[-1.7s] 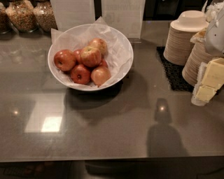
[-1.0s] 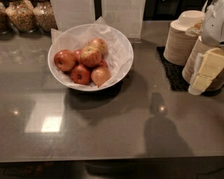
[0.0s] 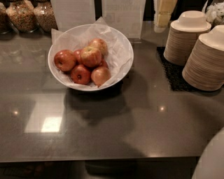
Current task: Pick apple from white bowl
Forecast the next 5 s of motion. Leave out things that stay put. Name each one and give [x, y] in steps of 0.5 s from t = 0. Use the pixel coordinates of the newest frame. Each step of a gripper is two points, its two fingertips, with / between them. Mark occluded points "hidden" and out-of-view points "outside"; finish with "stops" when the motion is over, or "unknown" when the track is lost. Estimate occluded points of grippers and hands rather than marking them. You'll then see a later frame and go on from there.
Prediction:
robot gripper: [159, 30]/[141, 0] [145, 20]/[131, 0] [131, 12]/[119, 0] [119, 10]/[108, 0] [113, 12]/[103, 0] [112, 15]/[101, 0] [113, 18]/[103, 0] [106, 27]/[95, 0] [85, 46]/[74, 1] [78, 56]/[68, 11] [70, 66]/[63, 22]

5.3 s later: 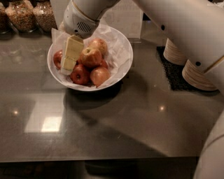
robot gripper: [65, 73]/[59, 29] [80, 71]/[73, 30] [95, 69]/[87, 31] [94, 69]/[87, 32] [92, 69]/[86, 34] [91, 72]/[88, 37] [90, 79]/[88, 42] [84, 76]/[85, 39] [81, 71]/[84, 40] [79, 65]/[84, 42] [78, 63]/[83, 46]

